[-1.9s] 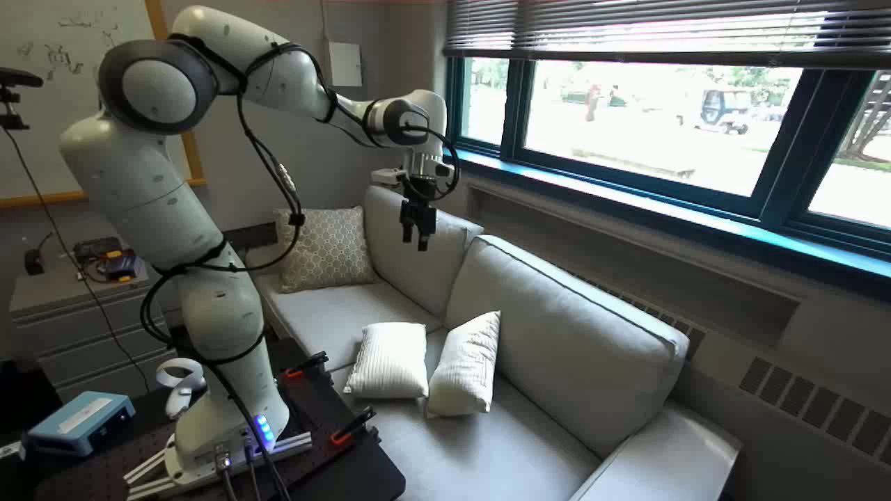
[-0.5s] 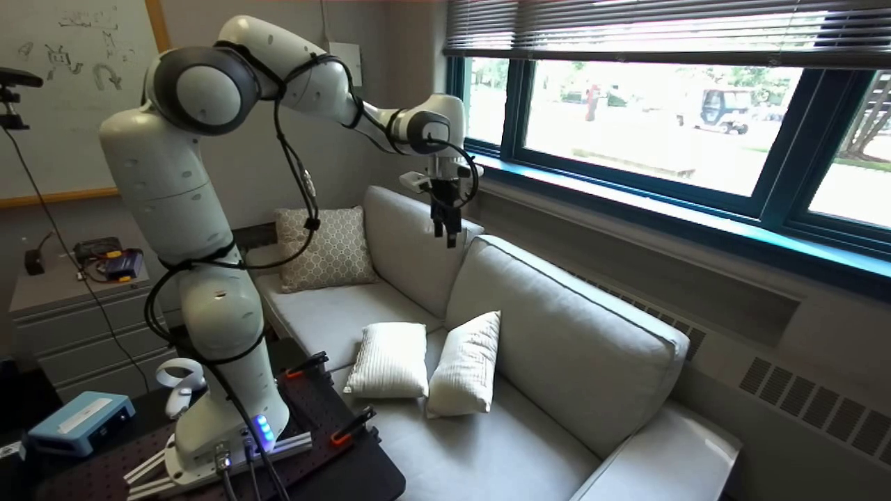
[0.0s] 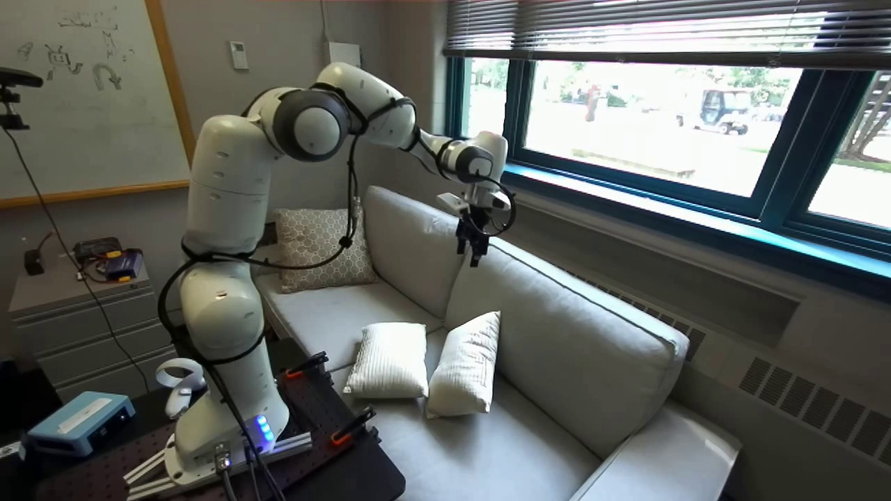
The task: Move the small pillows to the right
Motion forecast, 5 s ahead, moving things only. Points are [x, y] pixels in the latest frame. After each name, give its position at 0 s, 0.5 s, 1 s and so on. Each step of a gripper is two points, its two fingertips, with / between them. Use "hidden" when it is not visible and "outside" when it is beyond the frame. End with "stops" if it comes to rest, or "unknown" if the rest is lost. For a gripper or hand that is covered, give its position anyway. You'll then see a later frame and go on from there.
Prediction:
gripper: [474, 266]/[462, 254] [475, 273]/[463, 262] [485, 287]/[474, 280] [493, 324]/[479, 313] [497, 341]/[479, 327] [497, 341]/[478, 328] [495, 354]/[474, 341] [493, 362]/[472, 348] [477, 361]/[459, 344] [480, 365]/[465, 347] [487, 361]/[473, 345]

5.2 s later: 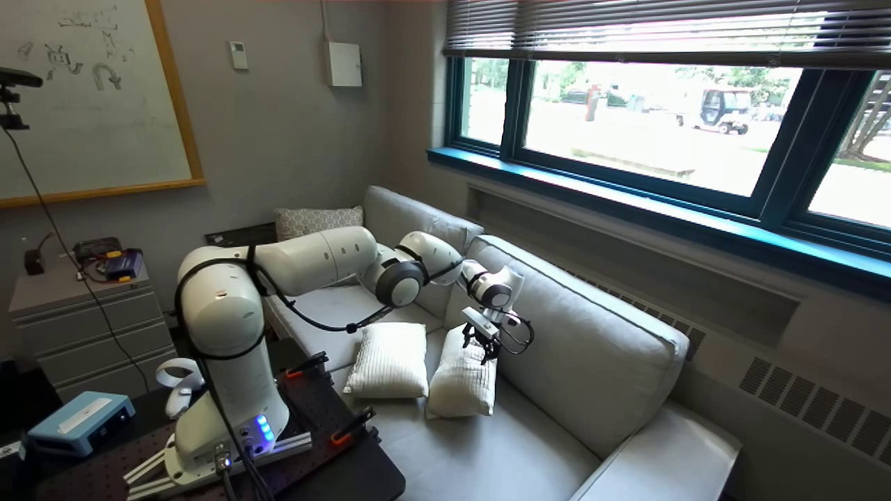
gripper: [483, 363]/[466, 348] [479, 374]/[458, 360] [483, 381]/[463, 366] [483, 381]/[463, 367] [486, 385]/[465, 371] [482, 387]/[461, 373] [470, 388]/[460, 379] [462, 379]/[461, 377] [464, 365]/[463, 363] [471, 348]/[471, 346] [473, 358]/[473, 357]

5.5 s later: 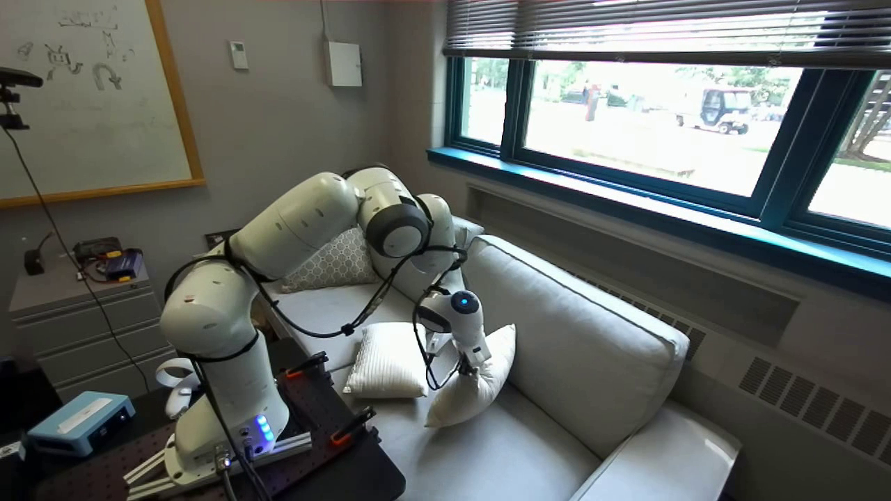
white rectangular ribbed pillow: [472, 377] [483, 395] [471, 418] stops
gripper: [470, 370]/[471, 368] [491, 353]/[492, 351] [498, 351]/[499, 348] [493, 356]/[498, 346] [492, 358]/[502, 338] [487, 318]/[496, 292] [463, 324]/[470, 302] [464, 333]/[471, 311] [451, 342]/[456, 322] [448, 355]/[450, 339] [440, 369]/[443, 357]

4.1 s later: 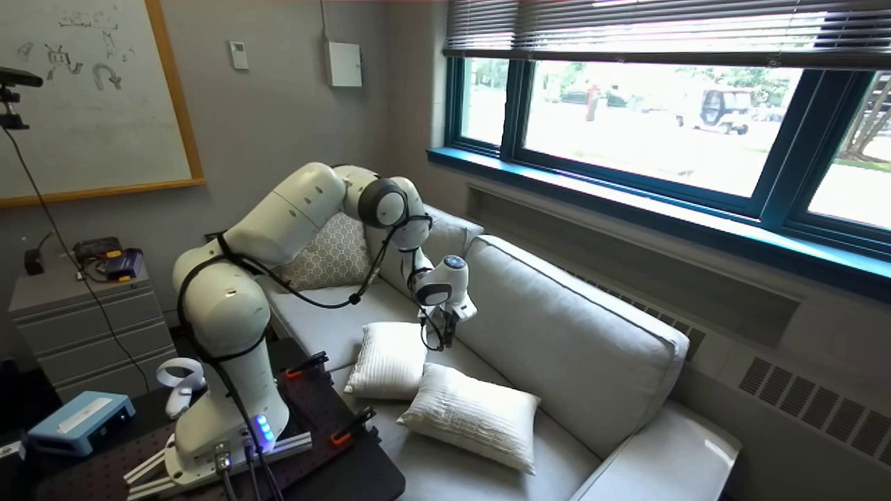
white rectangular ribbed pillow: [471, 419] [471, 420] [471, 420] [471, 421] [471, 421] [473, 418] [484, 400] [495, 384] [499, 380] [475, 388] [454, 399]
gripper: [449, 345]/[453, 326] [446, 359]/[448, 343] [438, 372]/[441, 360] [434, 375]/[437, 366] [433, 379]/[436, 372] [437, 377]/[438, 375] [464, 345]/[465, 345] [480, 322]/[481, 321] [485, 322]/[487, 321] [479, 328]/[481, 327] [461, 339]/[463, 338]

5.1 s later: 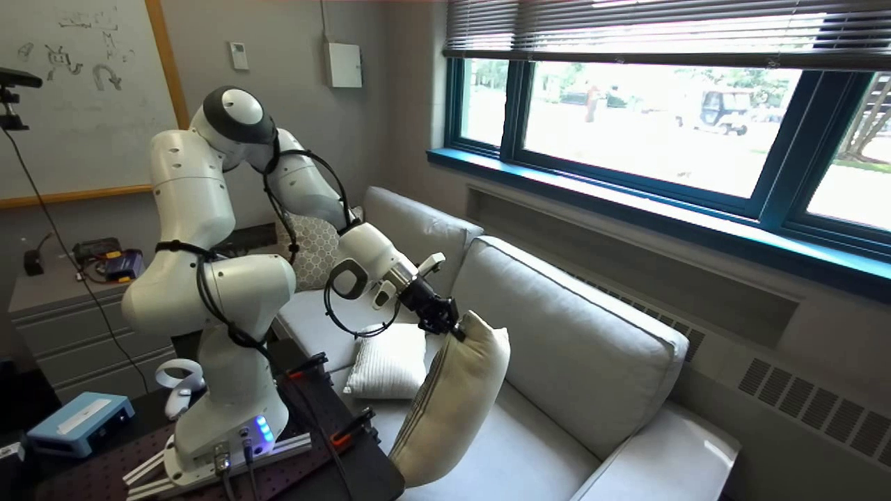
white rectangular ribbed pillow: [451, 401] [475, 413] [500, 425] [520, 436] [526, 445] [532, 455] [533, 458] [532, 459] [532, 461] [550, 457] [553, 461]
gripper: [462, 339]/[463, 338] [489, 346]/[491, 345] [520, 346]/[523, 345] [532, 370]/[534, 369] [548, 400]/[550, 399] [554, 400]/[556, 399] [541, 413]/[543, 413] [548, 428]/[550, 429] [552, 403]/[555, 403] [586, 395]/[589, 394] [588, 411]/[590, 411]

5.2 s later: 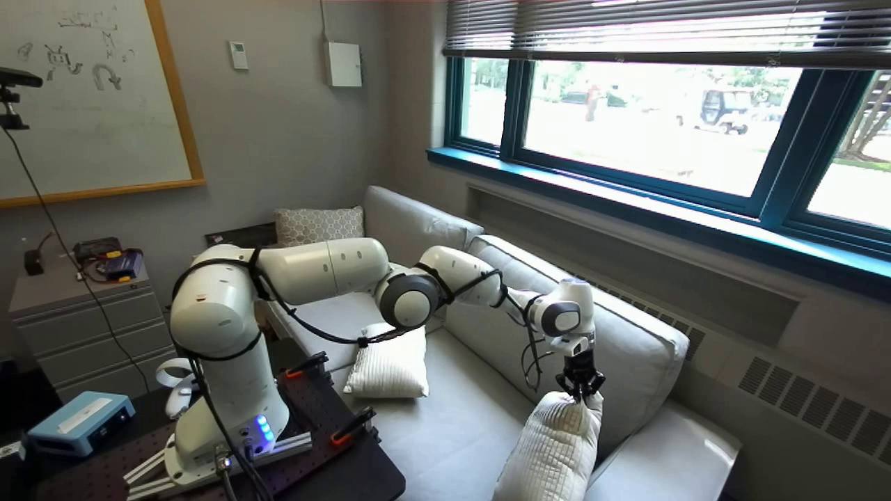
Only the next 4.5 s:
gripper: [583, 409]/[585, 409] [572, 406]/[587, 404] [565, 403]/[596, 401] [582, 397]/[613, 390] [592, 385]/[623, 377] [562, 339]/[585, 326] [510, 316]/[528, 301] [510, 319]/[529, 305] [495, 328]/[517, 321] [470, 326]/[491, 323]

